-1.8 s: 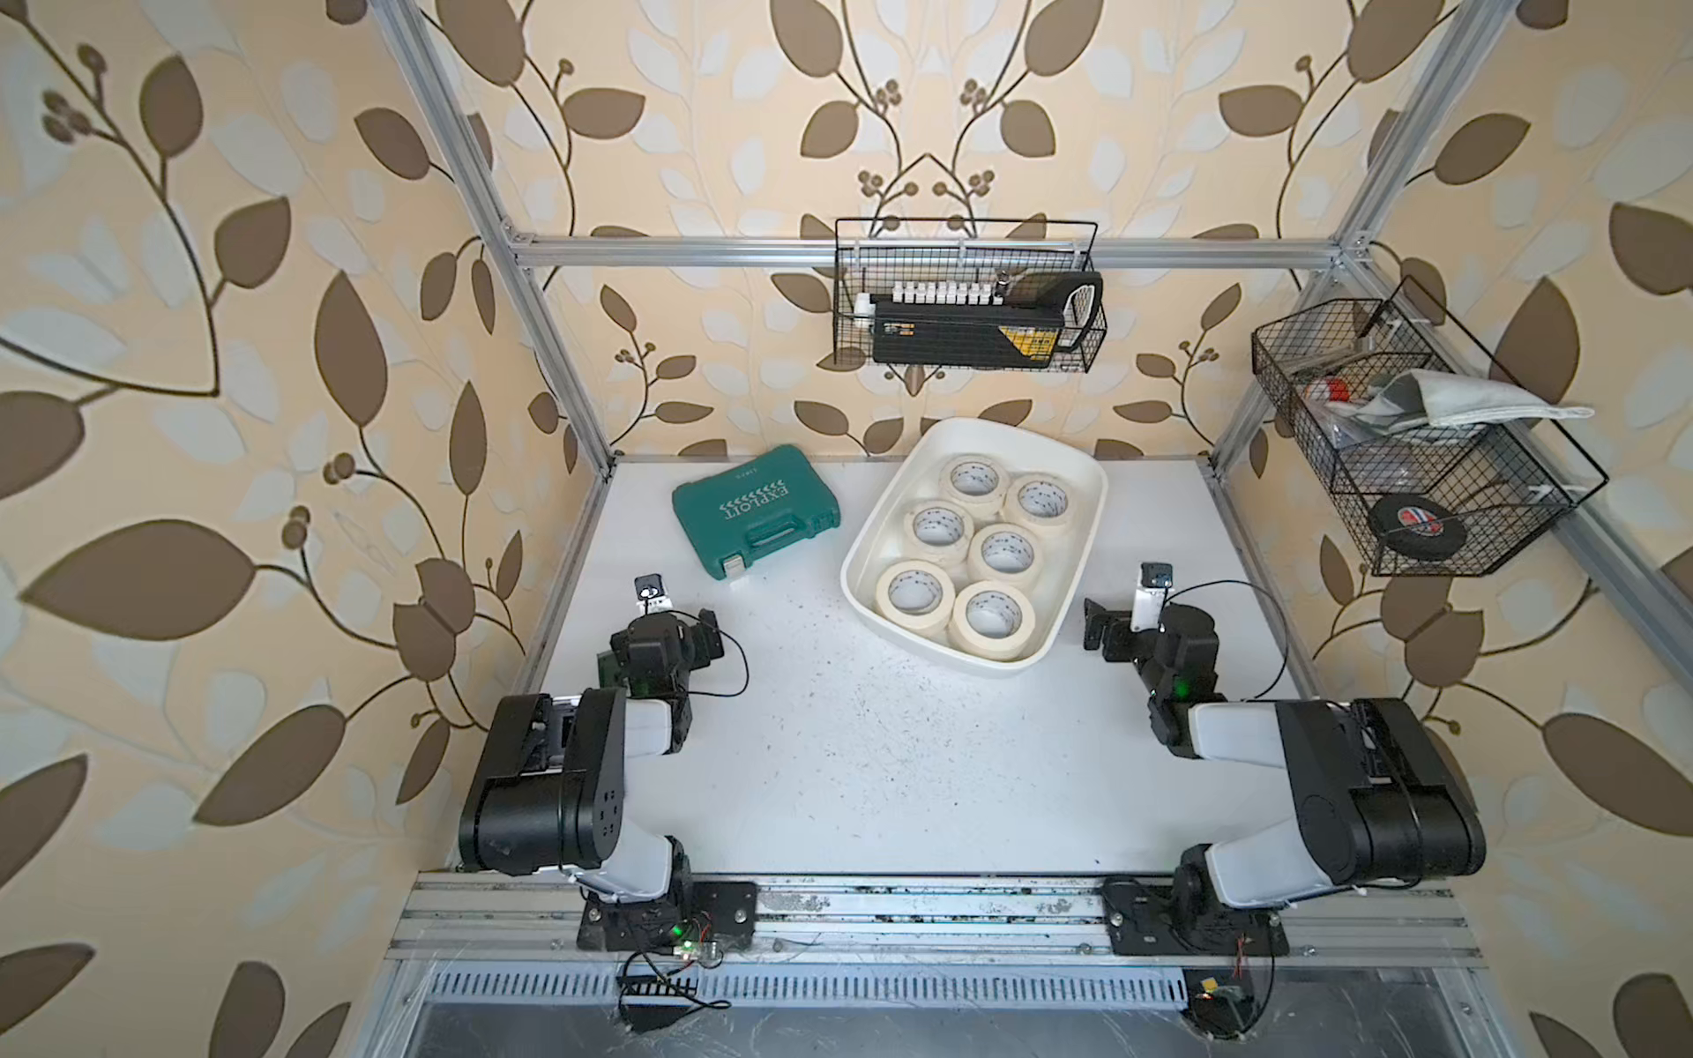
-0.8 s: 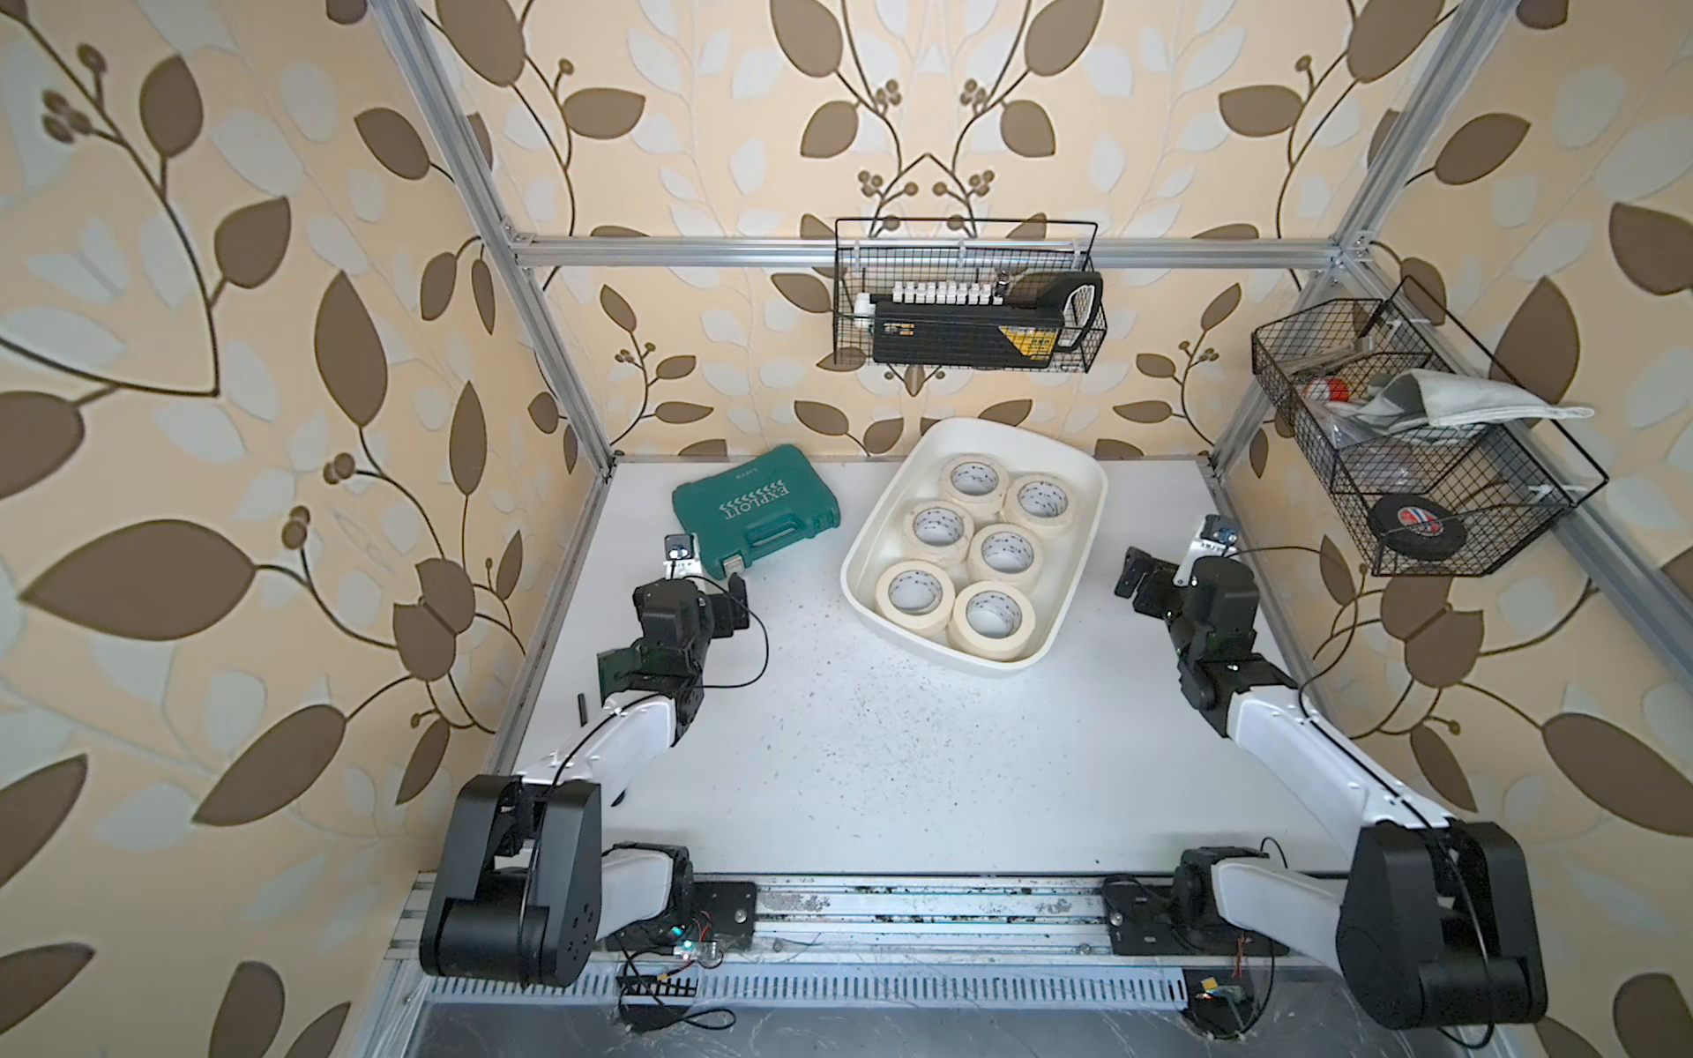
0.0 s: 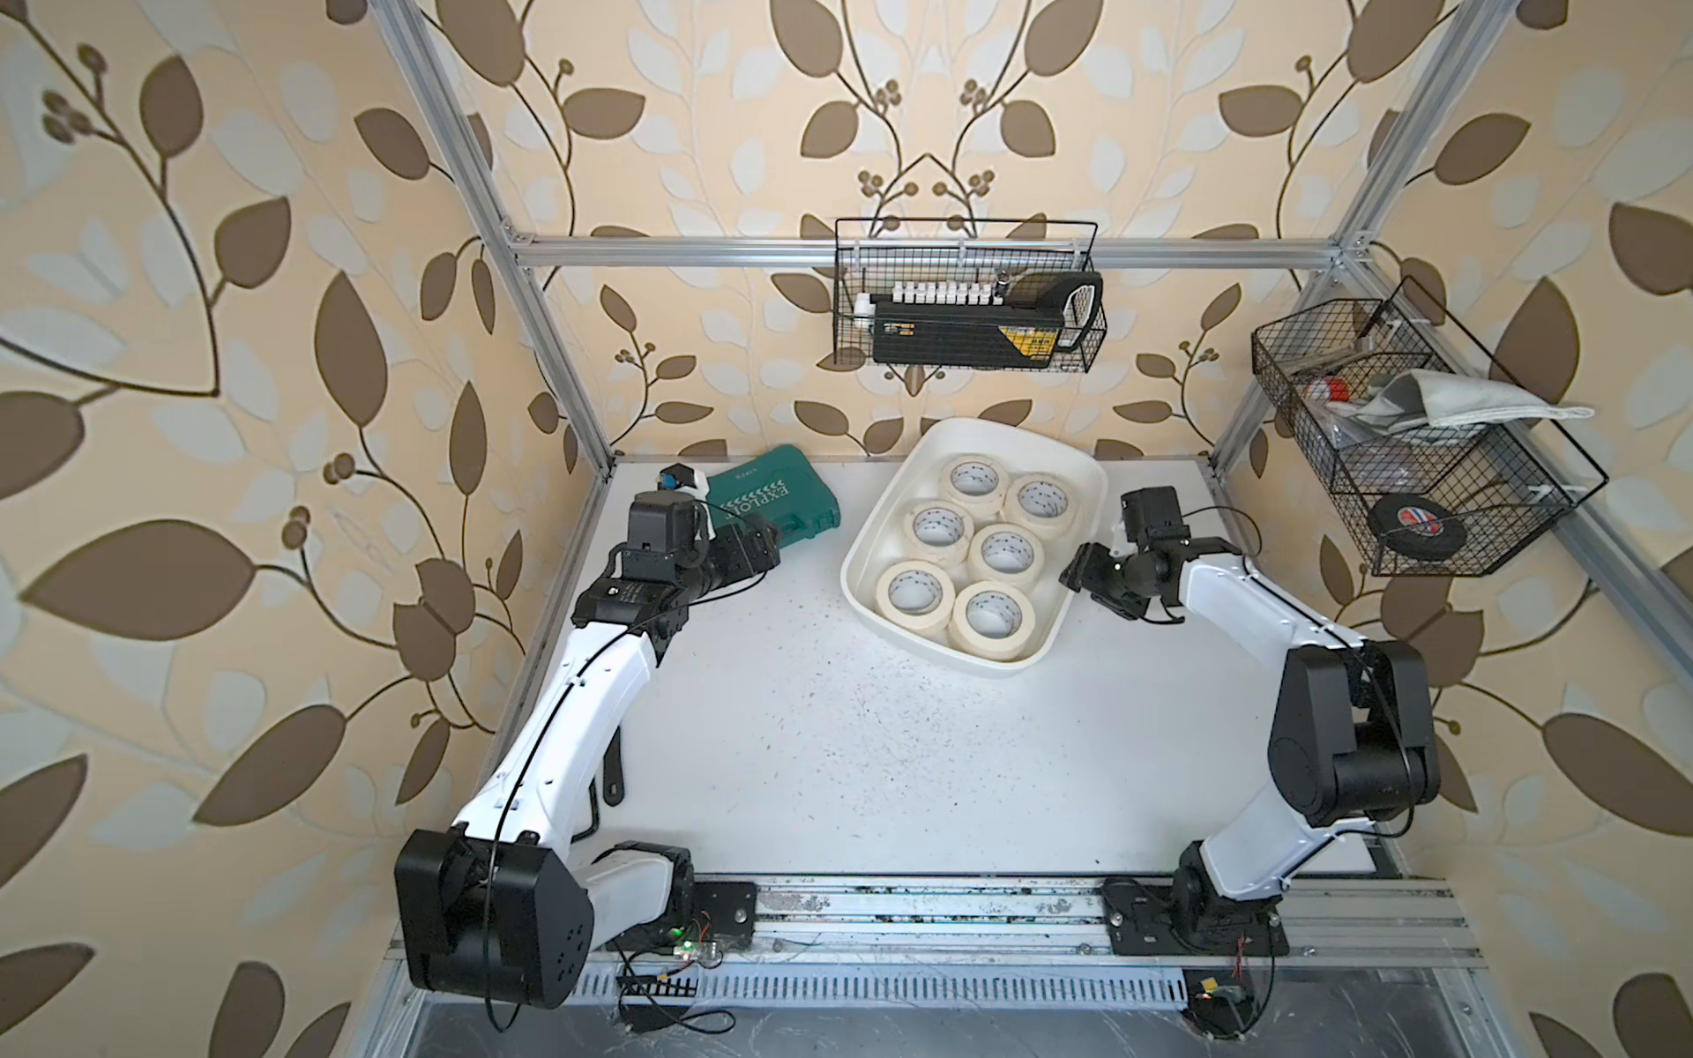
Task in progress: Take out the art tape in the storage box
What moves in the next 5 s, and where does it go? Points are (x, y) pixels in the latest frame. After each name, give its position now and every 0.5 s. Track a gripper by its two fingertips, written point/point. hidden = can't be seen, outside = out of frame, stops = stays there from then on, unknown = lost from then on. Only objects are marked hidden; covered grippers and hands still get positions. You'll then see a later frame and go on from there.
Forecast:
white storage box: (973, 542) (973, 542) (953, 554) (937, 567) stops
cream tape roll: (973, 484) (973, 484) (943, 493) (913, 504) (897, 516) stops
cream tape roll: (1040, 503) (1040, 503) (1012, 504) (984, 507) (968, 510) stops
cream tape roll: (1005, 555) (1005, 555) (988, 563) (972, 571) stops
cream tape roll: (936, 529) (936, 529) (916, 545) (897, 563) (892, 579) stops
cream tape roll: (915, 595) (915, 595) (905, 616) (899, 637) (907, 653) stops
left gripper: (767, 524)/(778, 561) (775, 532)/(783, 569) (806, 532)/(807, 563) (833, 533)/(827, 559) stops
right gripper: (1079, 548)/(1063, 582) (1077, 553)/(1066, 582) (1057, 557)/(1054, 582) (1040, 560)/(1044, 581) (1034, 552)/(1034, 577) (1023, 526)/(1014, 561) (966, 500)/(955, 534) (939, 495)/(929, 528) (921, 494)/(912, 525) stops

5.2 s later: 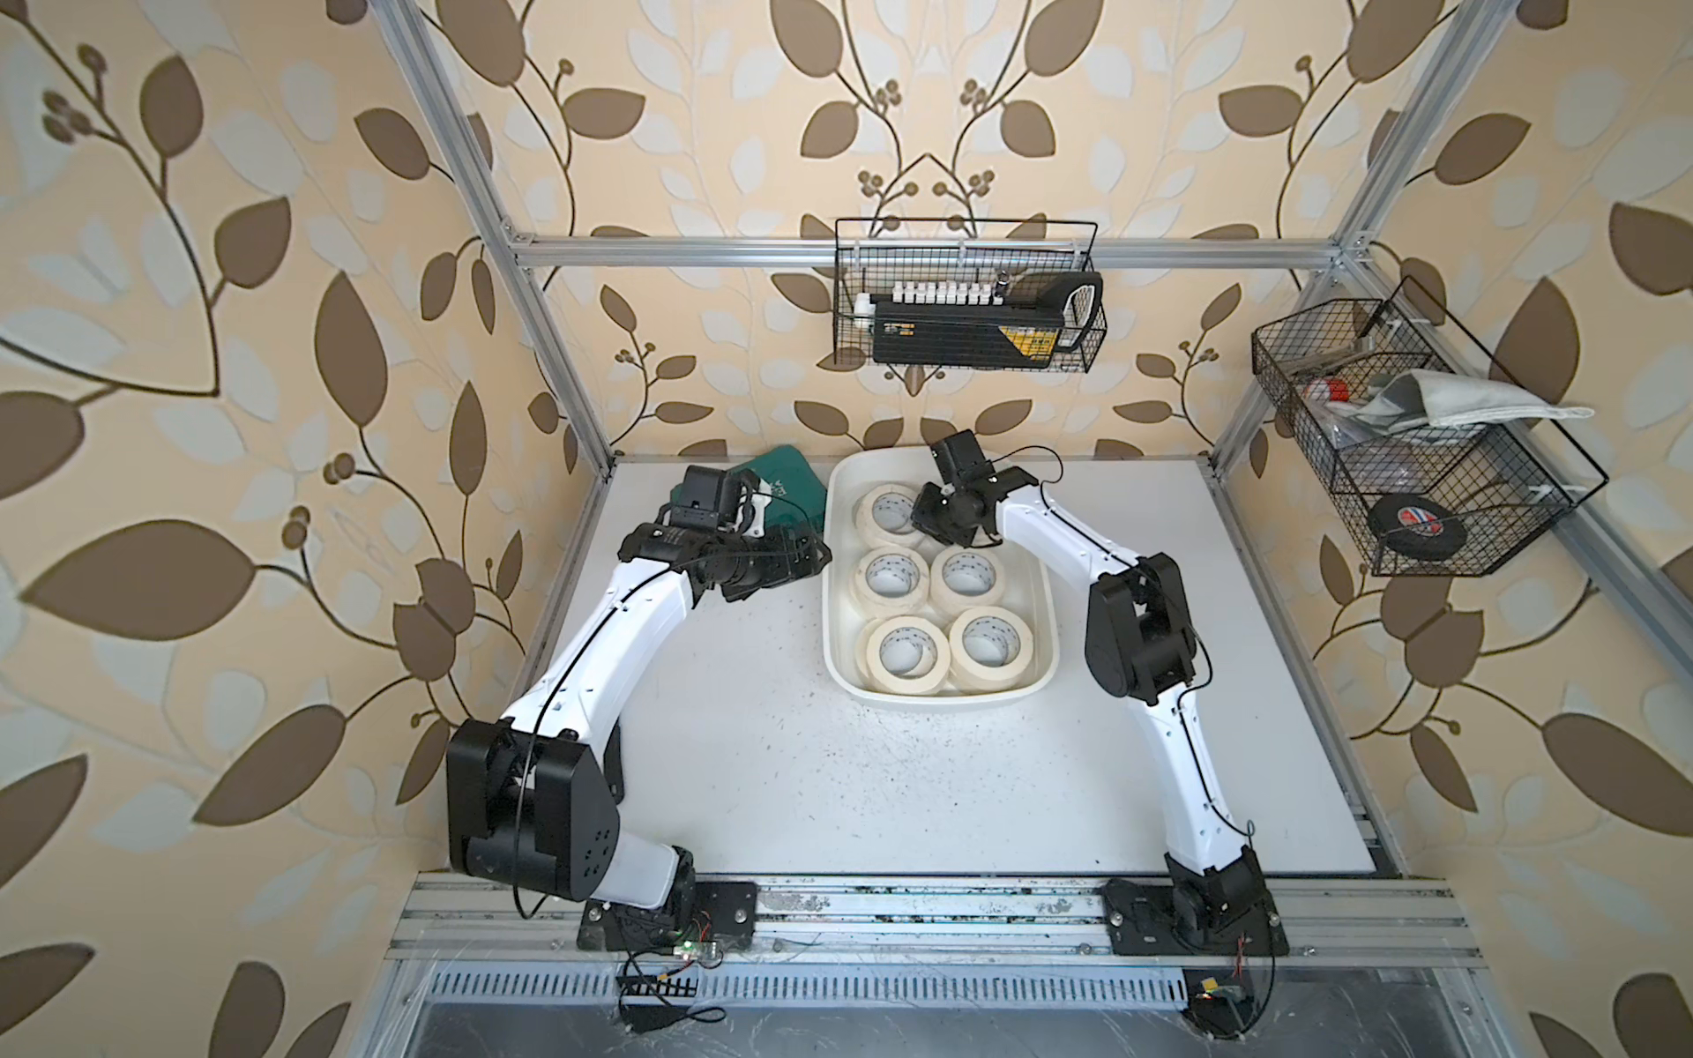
cream tape roll: (894, 513) (913, 487) (915, 518) (895, 585) (889, 602) (879, 608) (839, 598) (778, 592) (754, 626) (754, 635) (783, 619)
left gripper: (828, 542)/(823, 569) (831, 542)/(825, 569) (841, 540)/(839, 571) (859, 553)/(856, 585) (875, 572)/(872, 600) (867, 588)/(864, 605) (827, 586)/(825, 602) (764, 592)/(759, 608) (738, 630)/(726, 646) (743, 637)/(730, 653) (775, 619)/(762, 635)
right gripper: (918, 505)/(923, 521) (939, 479)/(944, 497) (944, 505)/(947, 524) (916, 569)/(923, 585) (908, 584)/(916, 600) (900, 577)/(907, 601) (903, 550)/(910, 588) (924, 535)/(934, 574) (952, 537)/(960, 574) (960, 537)/(971, 574) (966, 537)/(976, 574)

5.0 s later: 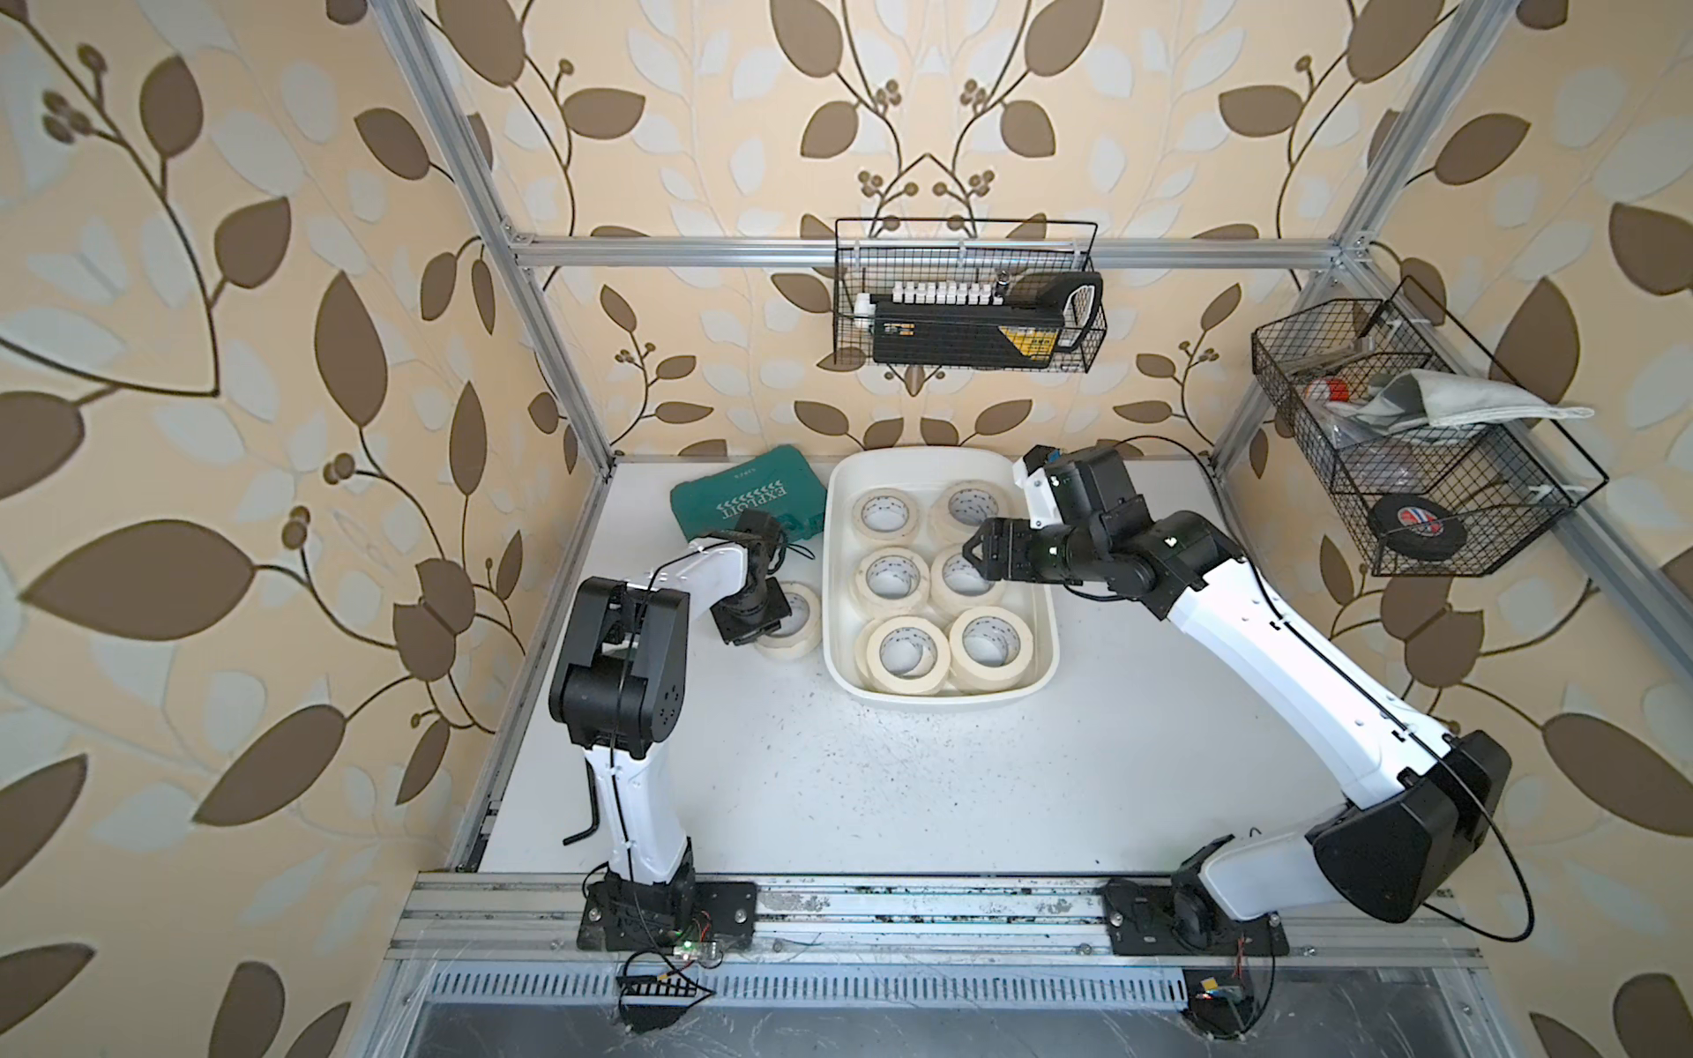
left gripper: (775, 619)/(762, 635) (788, 611)/(759, 637) (784, 577)/(774, 607) (780, 553)/(785, 586) (779, 568)/(784, 602) (786, 574)/(786, 608) (786, 574)/(786, 608) (786, 574)/(786, 608) (786, 574)/(786, 608) (786, 570)/(786, 606) (783, 555)/(786, 592)
right gripper: (966, 537)/(976, 574) (966, 537)/(976, 574) (977, 516)/(979, 553) (983, 498)/(978, 534) (969, 488)/(966, 520) (971, 485)/(969, 516) (975, 488)/(972, 517) (978, 491)/(976, 518) (981, 496)/(983, 518) (981, 501)/(986, 518) (968, 476)/(973, 492)

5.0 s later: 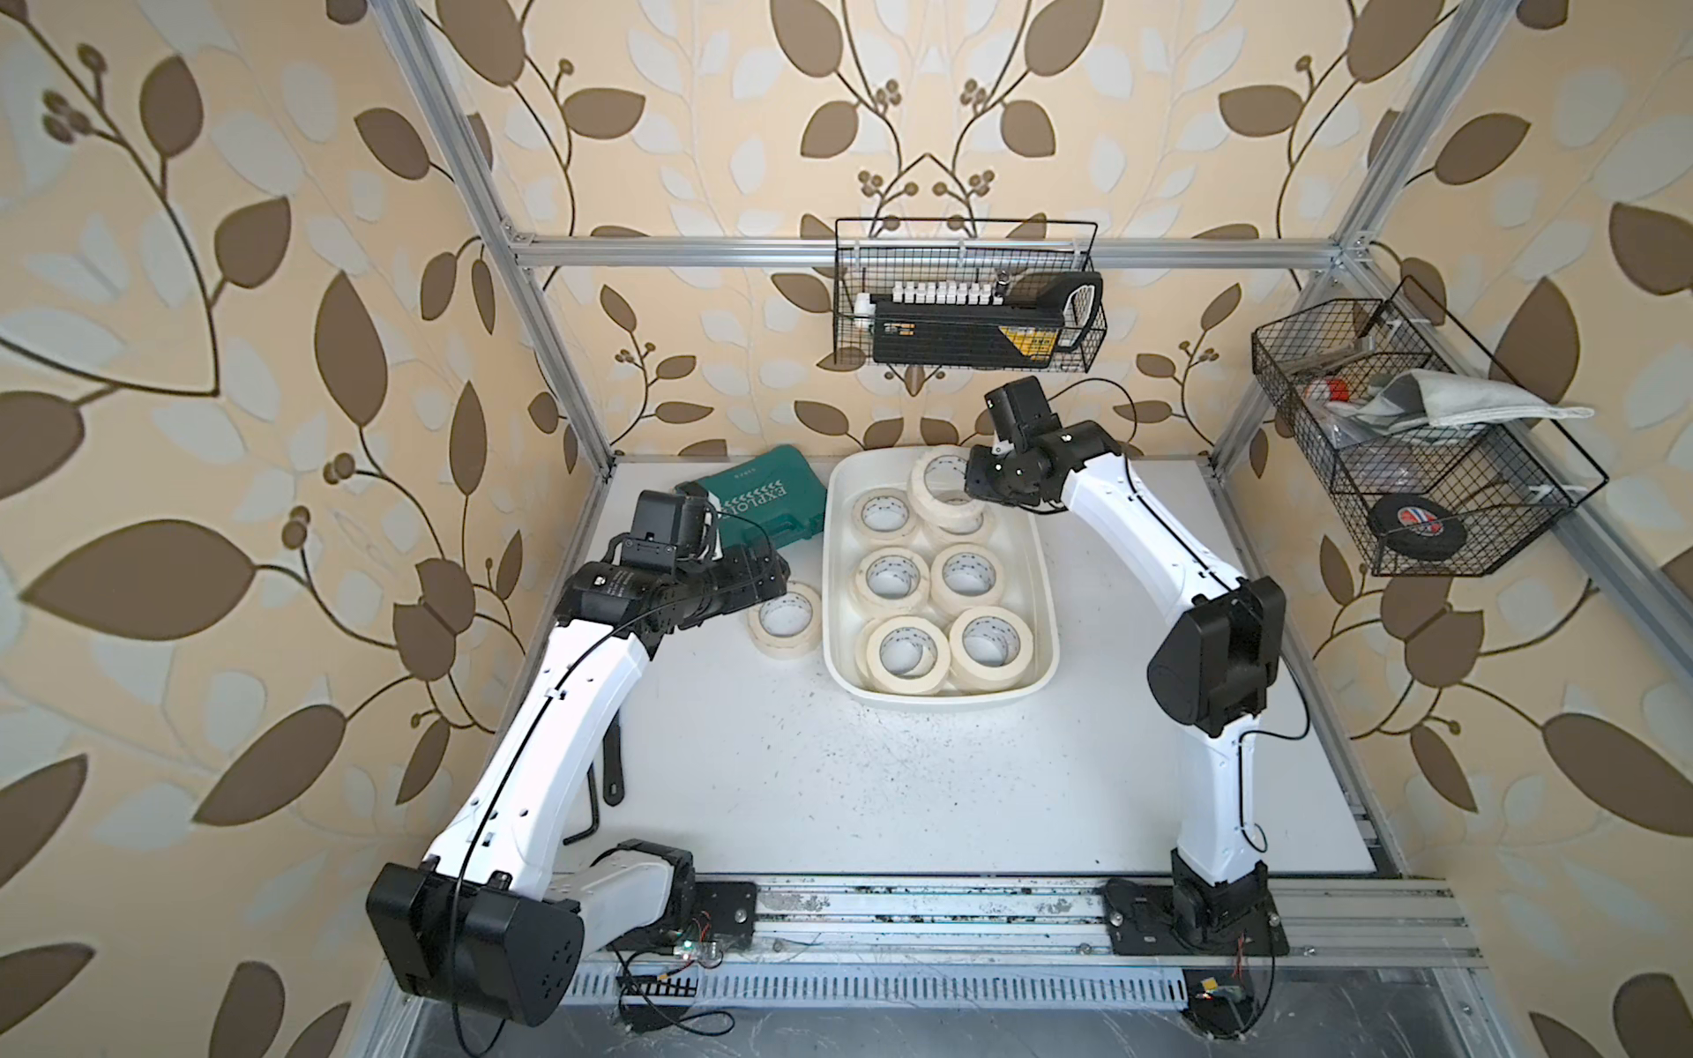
cream tape roll: (950, 484) (942, 558) (968, 592) (962, 597) (951, 600) (917, 600) (800, 590) (718, 608) (680, 623) stops
left gripper: (783, 555)/(786, 592) (852, 534)/(849, 574) (942, 566)/(934, 606) (946, 573)/(940, 601) (942, 580)/(937, 598) (906, 584)/(901, 600) (789, 585)/(782, 600) (711, 607)/(700, 623) (675, 622)/(662, 639) (684, 618)/(669, 636) (697, 610)/(673, 634)
right gripper: (968, 476)/(973, 492) (960, 545)/(968, 561) (987, 579)/(995, 595) (982, 581)/(990, 598) (978, 576)/(986, 598) (977, 548)/(984, 587) (995, 540)/(1003, 580) (1001, 546)/(1009, 585) stops

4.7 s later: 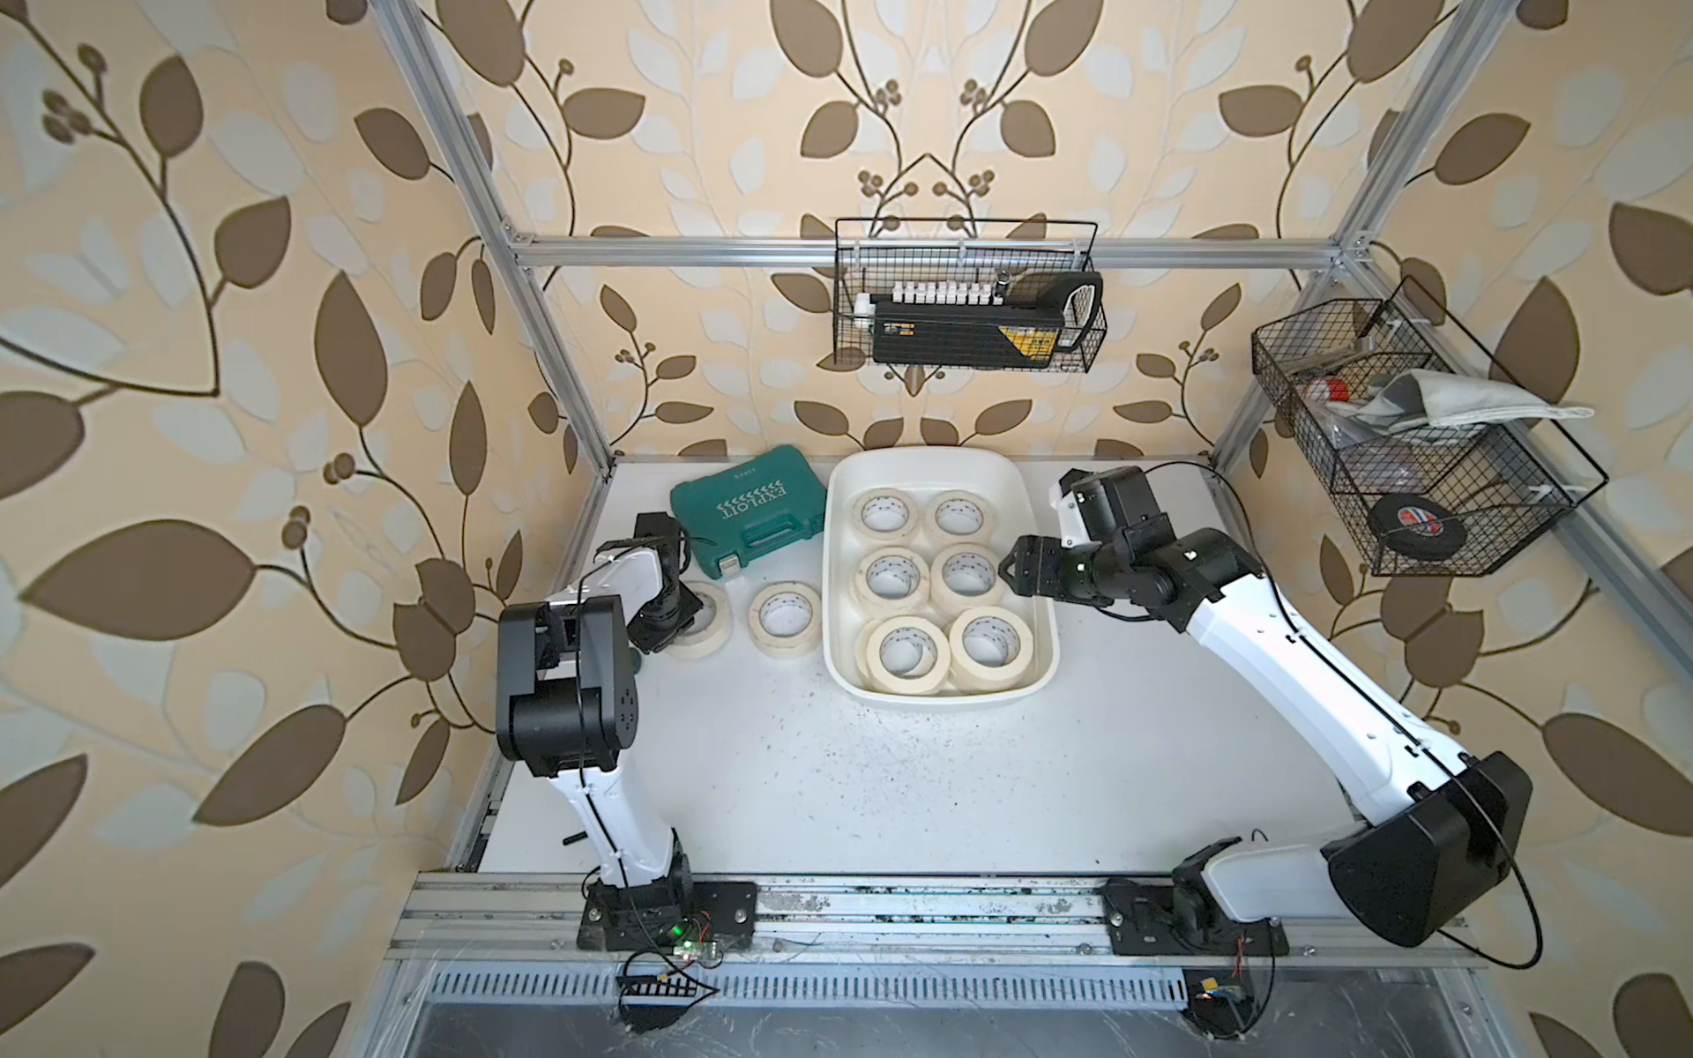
cream tape roll: (968, 577) (968, 577) (968, 577) (968, 577) (968, 577) (968, 577) (968, 577) (968, 565) (957, 556) (929, 577) (900, 597)
left gripper: (688, 616)/(672, 635) (703, 606)/(674, 633) (730, 584)/(706, 616) (778, 542)/(786, 577) (786, 548)/(791, 582) (787, 549)/(793, 584) (789, 550)/(794, 585) (794, 550)/(797, 586) (809, 553)/(811, 590) (833, 559)/(833, 596) (858, 566)/(856, 603)
right gripper: (1005, 553)/(1013, 592) (1007, 553)/(1015, 592) (1002, 551)/(1006, 590) (987, 548)/(981, 585) (973, 537)/(971, 571) (980, 544)/(981, 575) (985, 552)/(990, 576) (990, 548)/(997, 563) (983, 540)/(988, 556) (952, 559)/(959, 577) (922, 579)/(930, 597)

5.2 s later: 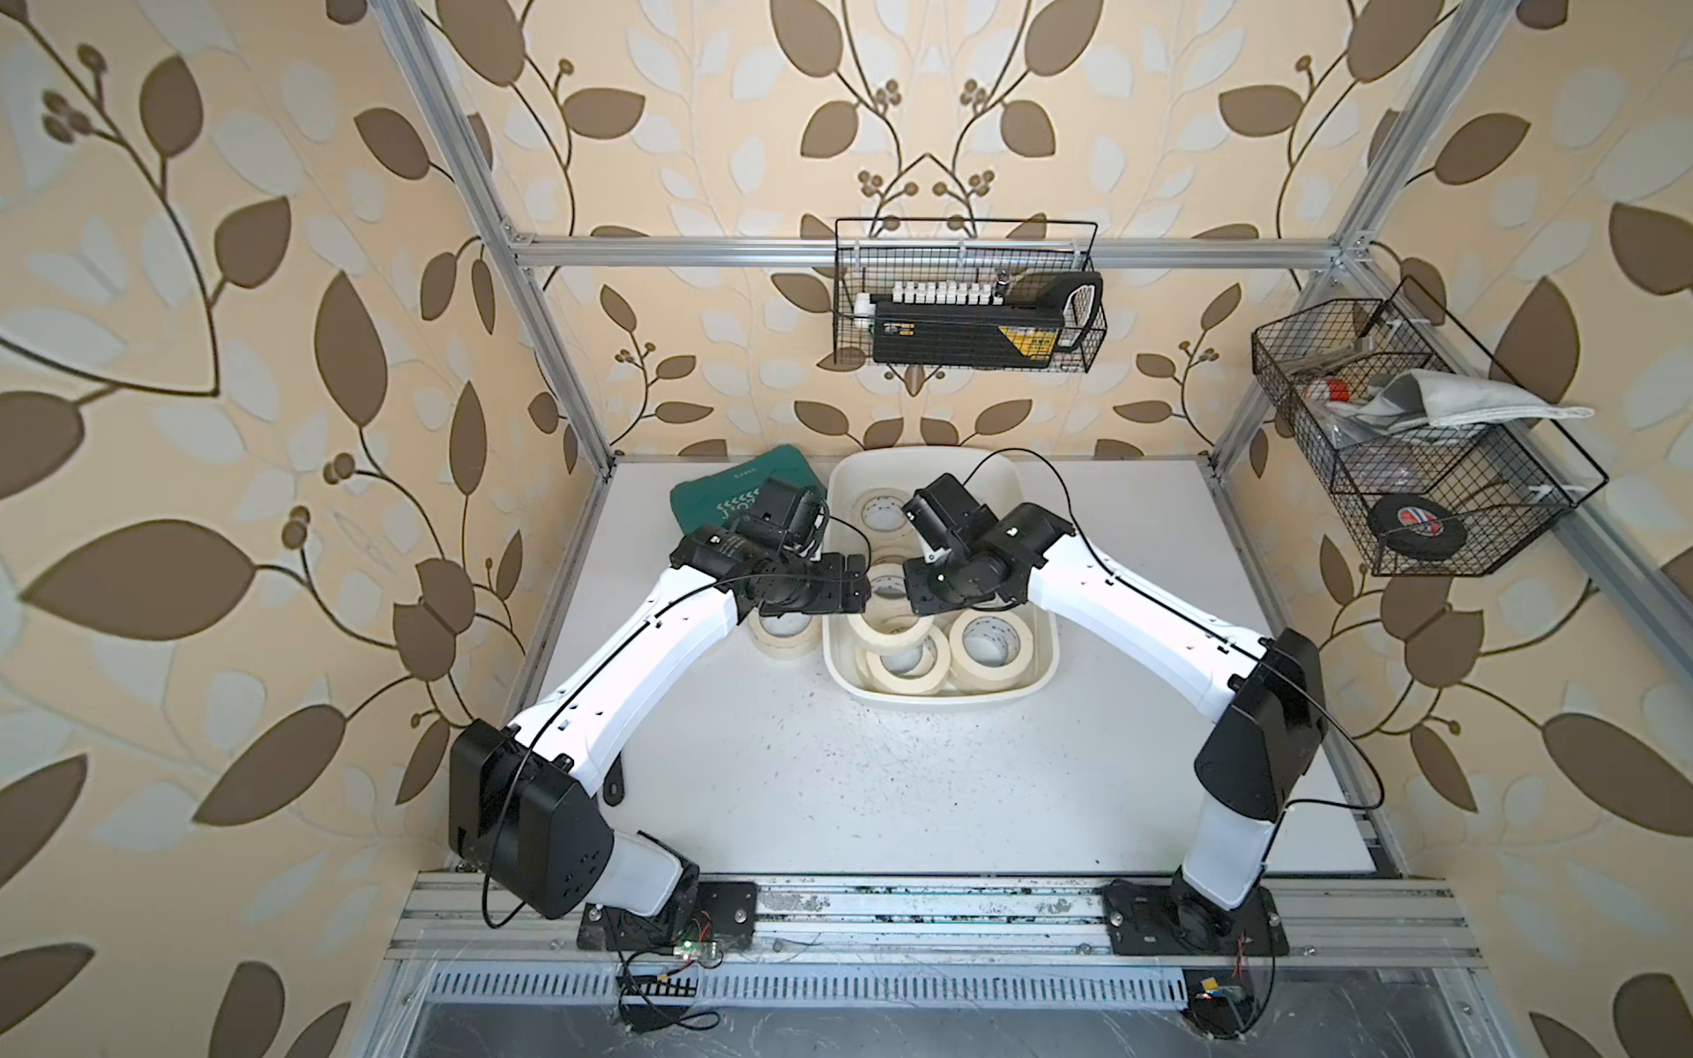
cream tape roll: (889, 606) (882, 611) (874, 615) (842, 627) (778, 696) stops
left gripper: (868, 569)/(865, 606) (863, 581)/(859, 609) (858, 593)/(853, 613) (822, 621)/(818, 637) (767, 696)/(757, 712) (765, 714)/(751, 730) (770, 706)/(757, 722) (788, 704)/(754, 730) (786, 673)/(756, 701) (784, 645)/(774, 674) (800, 606)/(799, 642)
right gripper: (910, 587)/(918, 606) (903, 578)/(912, 604) (896, 568)/(906, 603) (921, 541)/(932, 580) (973, 534)/(979, 571) (958, 555)/(952, 592) (934, 548)/(931, 582) (915, 545)/(915, 579) (906, 549)/(909, 577) (911, 559)/(920, 577) (925, 550)/(934, 566)

